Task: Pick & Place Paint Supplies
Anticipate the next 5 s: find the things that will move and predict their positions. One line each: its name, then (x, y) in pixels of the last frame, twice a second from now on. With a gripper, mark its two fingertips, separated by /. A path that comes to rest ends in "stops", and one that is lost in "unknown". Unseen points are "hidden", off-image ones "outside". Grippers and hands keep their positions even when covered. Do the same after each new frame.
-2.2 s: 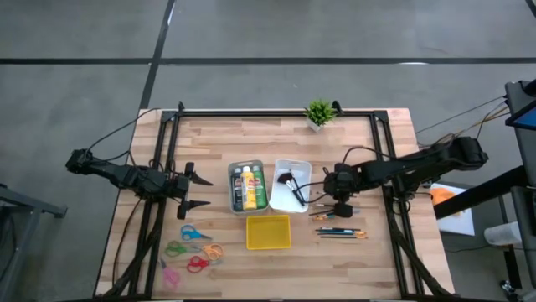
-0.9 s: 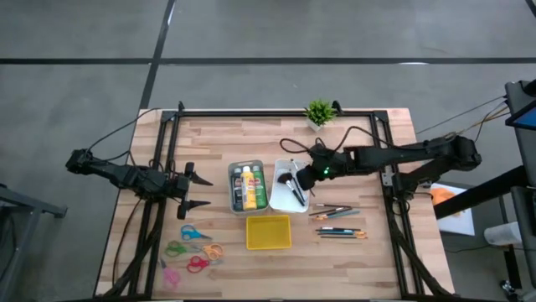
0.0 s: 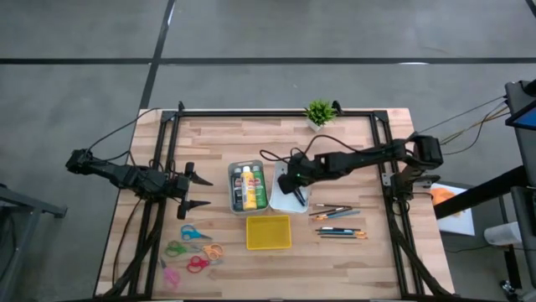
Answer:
thin black paintbrush: (333, 206) (333, 206) (333, 206) (333, 206) (333, 206) (333, 206) (333, 206) (333, 206) (334, 205) (335, 202) (336, 193)
robot's right gripper: (289, 181)/(290, 181) (288, 181)/(291, 180) (289, 176)/(292, 173) (316, 177)/(317, 173) (328, 192)/(328, 188) (329, 203)/(329, 198) (328, 207)/(328, 203) (326, 208)/(326, 203) (326, 204)/(327, 204) (328, 203)/(328, 203) (328, 193)/(328, 193)

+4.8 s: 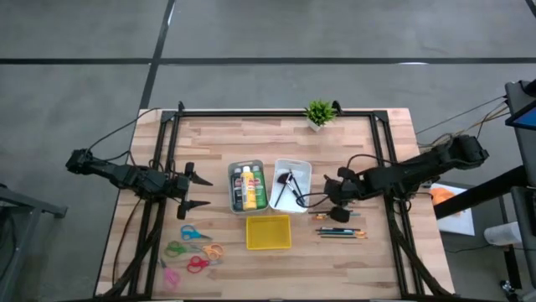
thin black paintbrush: (336, 200) (332, 184) (314, 177) (302, 182) (290, 187) (285, 191) stops
robot's right gripper: (329, 198)/(329, 198) (323, 183)/(323, 183) (306, 168)/(306, 168) (291, 174)/(291, 174) (286, 179)/(286, 179) (285, 181)/(288, 180) (282, 179)/(286, 176) (298, 168)/(300, 164) (322, 184)/(323, 179) (331, 201)/(331, 196) (330, 212)/(329, 207)

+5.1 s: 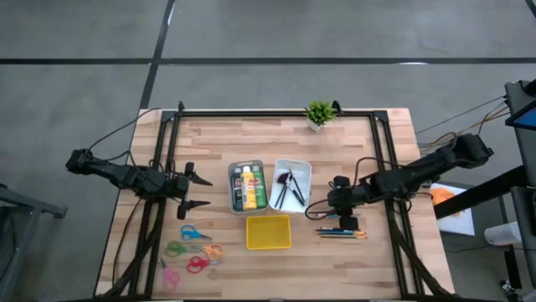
black-handled paintbrush: (327, 211) (327, 211) (327, 210) (327, 209) (327, 209) (328, 209) (328, 206) (328, 199) (321, 182) (307, 166) (291, 176)
robot's right gripper: (330, 212)/(329, 207) (328, 214)/(328, 210) (328, 213)/(328, 208) (327, 209)/(327, 205) (329, 209)/(329, 204) (329, 209)/(329, 204) (329, 206)/(329, 206) (331, 201)/(331, 201) (324, 185)/(324, 184) (307, 168)/(307, 167) (295, 179)/(295, 178)

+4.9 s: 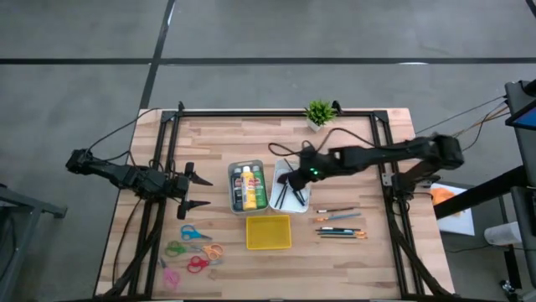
black-handled paintbrush: (293, 174) (283, 183) (278, 188) stops
robot's right gripper: (296, 176)/(296, 176) (291, 185)/(291, 185) (289, 186)/(292, 184) (291, 173)/(294, 170) (313, 173)/(314, 169) (332, 200)/(332, 196) (336, 210)/(335, 206) (336, 212)/(335, 207) (335, 210)/(334, 206) (334, 207)/(334, 207) (333, 202)/(333, 202)

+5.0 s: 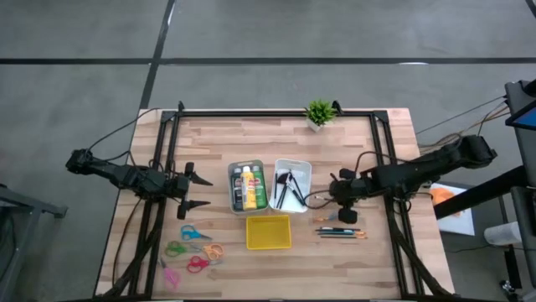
black paintbrush with pale tip: (333, 200) (329, 187) hidden hidden hidden hidden hidden (294, 183) stops
robot's right gripper: (333, 202)/(333, 202) (324, 187)/(324, 187) (305, 179)/(305, 179) (294, 184)/(294, 184) (289, 187)/(289, 187) (291, 187)/(291, 187) (291, 187)/(291, 187) (290, 187)/(292, 185) (287, 183)/(289, 181) (301, 161)/(302, 157) (331, 182)/(331, 178)

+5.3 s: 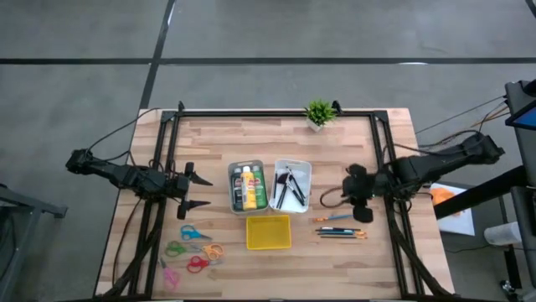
blue paintbrush with orange bristles: (337, 216) (337, 216) (337, 216) (337, 216) (337, 216) (338, 216) (333, 200) (320, 178) (308, 172) (295, 175) (281, 178)
robot's right gripper: (342, 202)/(342, 198) (343, 216)/(343, 212) (341, 219)/(340, 215) (340, 219)/(340, 216) (340, 217)/(340, 217) (340, 216)/(340, 215) (333, 203)/(334, 202) (320, 178)/(320, 178) (309, 177)/(309, 177) (301, 181)/(301, 181) (293, 185)/(293, 185)

